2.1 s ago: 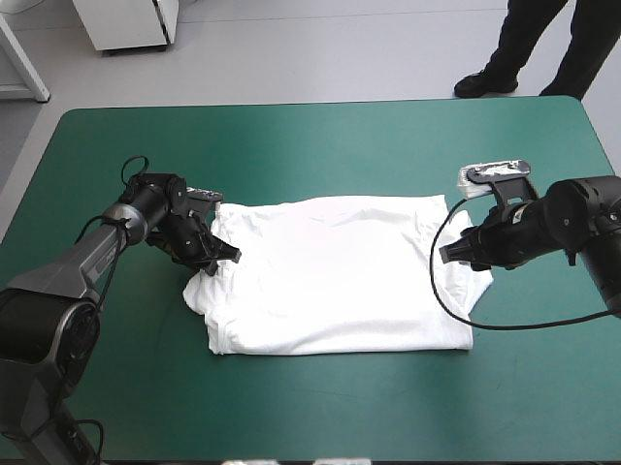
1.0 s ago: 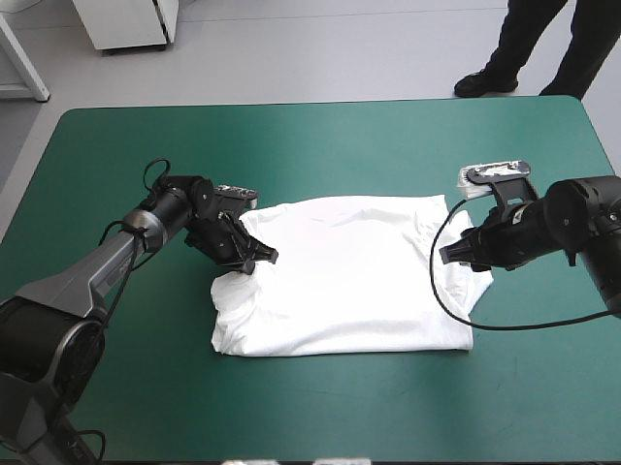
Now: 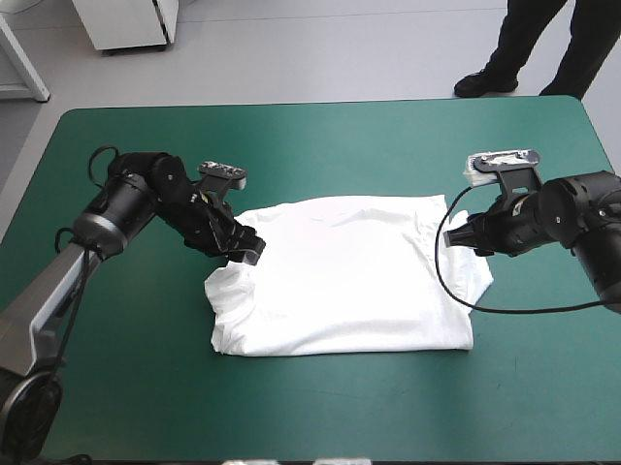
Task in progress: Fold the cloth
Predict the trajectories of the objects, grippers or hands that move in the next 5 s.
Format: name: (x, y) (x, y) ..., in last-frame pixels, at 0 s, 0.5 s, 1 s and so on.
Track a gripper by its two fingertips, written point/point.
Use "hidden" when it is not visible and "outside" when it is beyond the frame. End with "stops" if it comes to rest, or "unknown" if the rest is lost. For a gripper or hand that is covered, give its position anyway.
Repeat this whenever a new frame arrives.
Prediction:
left gripper: (251, 264)/(254, 246) (245, 258)/(240, 239) (246, 254)/(241, 235) (246, 254)/(241, 235) (246, 249)/(240, 231) (244, 251)/(239, 232) (240, 256)/(235, 236) (216, 286)/(219, 261) (203, 342)/(207, 315) (225, 355)/(231, 329) (232, 347)/(239, 330)
right gripper: (475, 254)/(470, 229) (459, 251)/(459, 227) (473, 260)/(470, 233) (476, 264)/(470, 237) (444, 240)/(444, 233) (421, 251)/(420, 244) (405, 256)/(404, 247) (429, 242)/(426, 221) (474, 299)/(475, 272) (487, 319)/(490, 292) (486, 325)/(489, 298)

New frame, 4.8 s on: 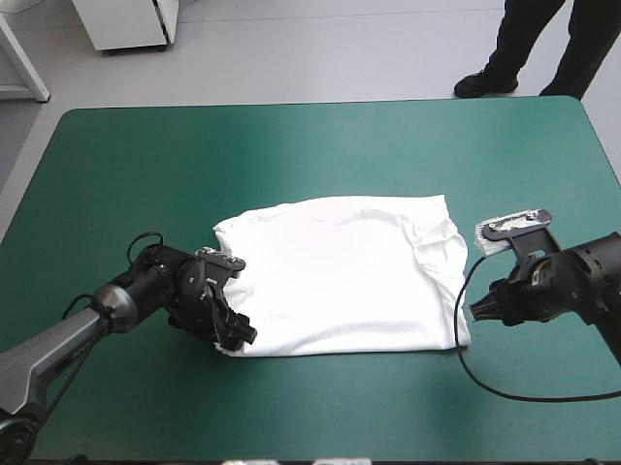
white cloth: (341, 277) (341, 277) (341, 277) (341, 277) (343, 277) (343, 260) (340, 241) stops
left gripper: (236, 350)/(244, 325) (227, 342)/(232, 336) (229, 342)/(233, 337) (228, 342)/(232, 337) (226, 334)/(231, 329) (234, 291)/(239, 286) (248, 242)/(251, 237) (249, 232)/(252, 227) (248, 236)/(246, 216) (245, 236)/(242, 213) (240, 230)/(238, 207)
right gripper: (488, 319)/(492, 292) (481, 335)/(483, 309) (459, 346)/(456, 320) (455, 340)/(452, 328) (459, 329)/(457, 322) (455, 276)/(453, 270) (435, 224)/(433, 218) (428, 221)/(426, 215) (433, 219)/(427, 201) (444, 213)/(443, 191) (455, 209)/(466, 183)

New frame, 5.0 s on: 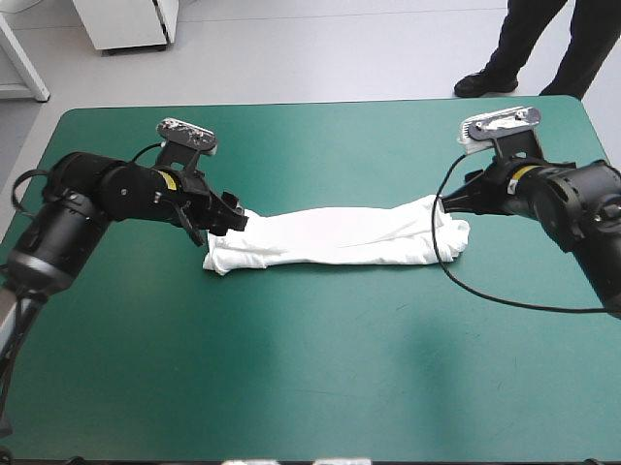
white cloth: (338, 237) (338, 237) (338, 237) (338, 237) (338, 237) (336, 237) (333, 236) (331, 232) (333, 223) (332, 223) (305, 224)
left gripper: (240, 230)/(238, 207) (276, 233)/(272, 214) (312, 237)/(307, 220) (332, 232)/(329, 223) (339, 241)/(340, 235) (340, 243)/(342, 237) (341, 243)/(343, 237) (341, 243)/(343, 238) (337, 236)/(339, 230) (319, 207)/(321, 201) (212, 143)/(206, 118)
right gripper: (455, 209)/(466, 183) (471, 212)/(481, 186) (486, 215)/(496, 188) (470, 216)/(476, 191) (460, 223)/(462, 198) (444, 229)/(444, 202) (429, 233)/(428, 205) (425, 221)/(424, 200) (423, 190)/(422, 181) (421, 190)/(420, 181) (359, 185)/(358, 178)

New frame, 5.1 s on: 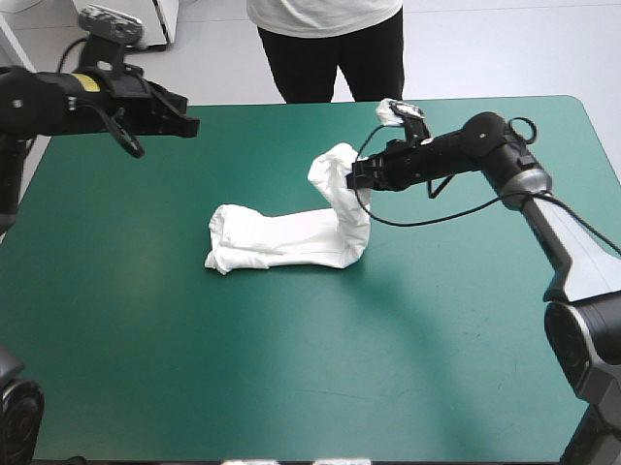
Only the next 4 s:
white cloth: (301, 225) (279, 231) (278, 234) (278, 234) (278, 234) (284, 234) (320, 235) (458, 248) (530, 274)
left gripper: (195, 134)/(187, 105) (175, 138)/(167, 95) (172, 139)/(164, 95) (152, 150)/(145, 94) (163, 157)/(156, 109) (163, 165)/(158, 115) (156, 172)/(154, 115) (158, 175)/(160, 116) (160, 176)/(165, 117)
right gripper: (348, 184)/(347, 177) (270, 210)/(269, 203) (264, 213)/(262, 202) (347, 188)/(347, 164) (331, 218)/(343, 205) (334, 232)/(345, 225) (375, 235)/(377, 230) (518, 255)/(519, 249) (593, 296)/(595, 290)

